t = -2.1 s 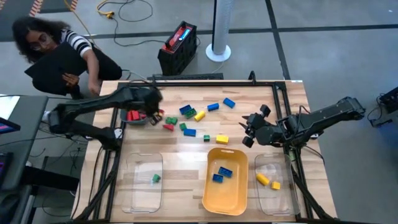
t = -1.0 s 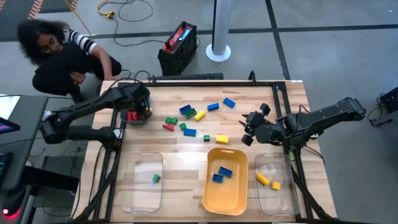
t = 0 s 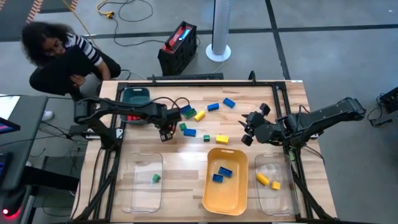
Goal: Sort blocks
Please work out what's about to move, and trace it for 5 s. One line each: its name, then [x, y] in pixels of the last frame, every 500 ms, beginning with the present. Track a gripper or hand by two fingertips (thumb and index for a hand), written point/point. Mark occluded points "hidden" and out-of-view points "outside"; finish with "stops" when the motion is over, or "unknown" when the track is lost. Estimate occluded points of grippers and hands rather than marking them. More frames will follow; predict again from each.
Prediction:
red sloped block: [169, 127] hidden hidden hidden hidden hidden hidden [191, 143] [189, 149] hidden hidden
hand on the left: [74, 75]/[70, 77] [76, 75]/[73, 77] [77, 75]/[74, 77] [77, 76]/[74, 78] [77, 78]/[74, 79] [77, 78]/[74, 80] [77, 78]/[74, 80] [76, 77]/[73, 79] [76, 75]/[73, 77] [78, 72]/[75, 74] [81, 69]/[78, 71]
hand on the right: [110, 83]/[107, 86] [136, 78]/[138, 82] [129, 76]/[129, 80] [125, 79]/[125, 83] [122, 80]/[123, 84] [122, 80]/[123, 84] [122, 80]/[123, 84] [123, 80]/[123, 84] [123, 78]/[121, 83] [116, 79]/[113, 83] [115, 79]/[111, 82]
robot's left gripper: [165, 123]/[167, 129] [168, 123]/[168, 129] [170, 124]/[169, 130] [170, 125]/[170, 131] [168, 129]/[168, 133] [173, 128]/[173, 130] [187, 132]/[187, 134] [192, 141]/[192, 144] [196, 154]/[196, 157] [170, 123]/[171, 125] [144, 112]/[146, 114]

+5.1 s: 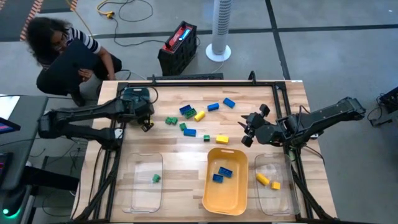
small green block: [174, 121] [174, 121] [174, 121] [174, 121] hidden hidden hidden [159, 160] hidden [146, 173] [146, 173]
robot's left gripper: [143, 113]/[145, 114] [140, 112]/[143, 115] [147, 107]/[151, 111] [170, 116]/[173, 120] [175, 117]/[177, 122] [175, 122]/[177, 126] [176, 125]/[176, 128] [161, 159]/[161, 163] [145, 164]/[146, 170] [162, 141]/[164, 148] [165, 116]/[169, 122]

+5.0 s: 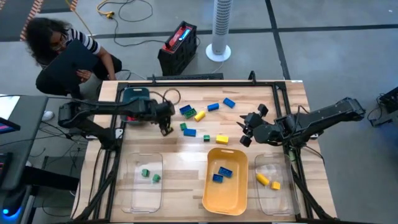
hand on the left: [80, 70]/[76, 72] [80, 70]/[77, 72] [81, 69]/[78, 71] [81, 70]/[78, 71] [82, 70]/[79, 72] [83, 69]/[80, 71] [91, 63]/[88, 66] [91, 64]/[88, 66] [92, 67]/[89, 70] [75, 77]/[72, 78] [74, 77]/[71, 79]
robot's left gripper: [165, 116]/[169, 122] [167, 115]/[172, 123] [167, 116]/[172, 123] [169, 122]/[171, 126] [163, 152]/[162, 157] [153, 166]/[153, 172] [152, 162]/[154, 171] [165, 157]/[166, 167] [184, 128]/[184, 137] [189, 123]/[189, 131] [192, 125]/[191, 134]
robot's right gripper: [237, 122]/[240, 117] [236, 122]/[239, 117] [236, 122]/[240, 116] [236, 122]/[240, 116] [237, 122]/[240, 116] [237, 122]/[240, 116] [237, 122]/[240, 116] [236, 123]/[239, 118] [238, 132]/[241, 127] stops

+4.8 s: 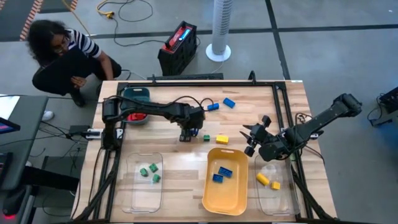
long blue block: [190, 133] [190, 133] [190, 133] [190, 133] hidden [194, 130] [207, 152] [220, 174] [225, 182] stops
hand on the left: [74, 77]/[71, 78] [75, 77]/[72, 79] [77, 78]/[74, 80] [69, 68]/[66, 70] [30, 32]/[26, 36] [7, 21]/[0, 24] outside outside outside outside outside
hand on the right: [113, 81]/[110, 85] [114, 81]/[111, 85] [113, 80]/[109, 83] [109, 78]/[105, 82] [65, 52]/[63, 57] [25, 6]/[21, 18] outside outside outside outside outside
robot's left gripper: [192, 125]/[191, 133] [193, 122]/[191, 131] [190, 128]/[189, 136] [192, 129]/[191, 138] [191, 130]/[190, 138] [195, 128]/[195, 133] [211, 150]/[210, 156] [220, 170]/[219, 176] [221, 169]/[218, 178] [209, 151]/[208, 161] [202, 112]/[203, 120]
robot's right gripper: [240, 131]/[243, 126] [240, 131]/[243, 126] [240, 131]/[243, 126] [240, 131]/[243, 126] [240, 131]/[243, 126] [240, 131]/[243, 126] [240, 128]/[243, 123] [238, 124]/[241, 119] [237, 124]/[240, 119] [233, 119]/[238, 111] [228, 120]/[232, 112]

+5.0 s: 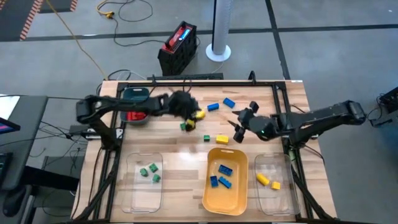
robot's left gripper: [202, 112]/[203, 120] [209, 104]/[210, 112] [204, 111]/[203, 120] [206, 127]/[203, 136] [208, 134]/[207, 143] [208, 136]/[207, 143] [206, 130]/[205, 134] [174, 156]/[173, 160] [150, 168]/[150, 172] [149, 165]/[150, 173] [153, 157]/[154, 165]
robot's right gripper: [228, 120]/[232, 112] [232, 127]/[236, 118] [235, 129]/[238, 120] [237, 131]/[241, 122] [232, 130]/[236, 122] [232, 132]/[236, 124] [232, 132]/[236, 124] [232, 135]/[236, 127] [229, 138]/[233, 130] [228, 140]/[232, 131] [229, 143]/[232, 134]

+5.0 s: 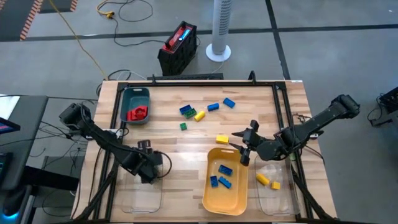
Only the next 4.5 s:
small green block: [183, 126] [183, 126] hidden hidden hidden hidden hidden hidden hidden [164, 157]
clear plastic bin: [143, 183] [149, 175] stops
robot's left gripper: [153, 157]/[154, 165] [170, 147]/[170, 155] [181, 134]/[182, 143] [192, 111]/[193, 119] [186, 114]/[187, 121] [186, 121]/[188, 128] [182, 123]/[185, 131] [185, 125]/[186, 130] [188, 123]/[189, 127] [174, 150]/[173, 155]
robot's right gripper: [229, 143]/[232, 134] [227, 130]/[230, 121] [228, 114]/[231, 106] [228, 112]/[231, 104] [231, 117]/[235, 109] [227, 124]/[229, 115] stops

